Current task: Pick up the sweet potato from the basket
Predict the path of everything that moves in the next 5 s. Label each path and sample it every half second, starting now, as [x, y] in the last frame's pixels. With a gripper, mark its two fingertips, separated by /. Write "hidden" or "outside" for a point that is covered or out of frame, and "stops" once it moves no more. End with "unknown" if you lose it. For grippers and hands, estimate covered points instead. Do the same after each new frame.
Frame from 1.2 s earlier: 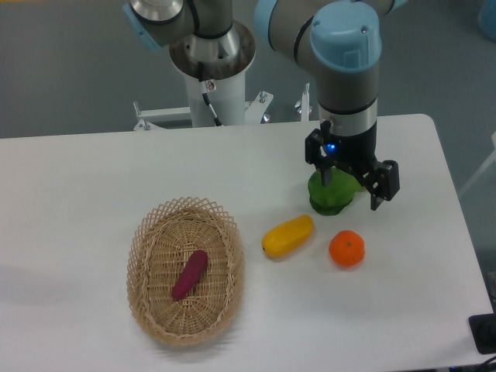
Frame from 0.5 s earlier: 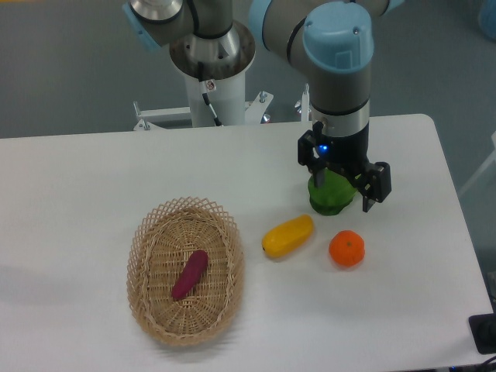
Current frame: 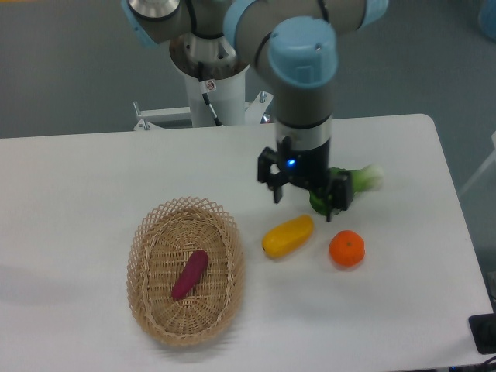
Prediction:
purple sweet potato: [190, 274] [190, 274] [190, 274] [189, 275] [187, 275] [186, 275] [195, 278] [241, 261] [317, 229] [373, 195] [377, 193]
gripper: [332, 215]/[283, 199] [264, 229]/[221, 214] [226, 257]/[186, 241] [209, 268]/[171, 252] [207, 278]/[169, 262] [197, 276]/[177, 268] [198, 277]/[182, 270] [241, 278]/[224, 272] [332, 226]/[314, 219] [390, 195]/[371, 187] [389, 196]/[371, 188]

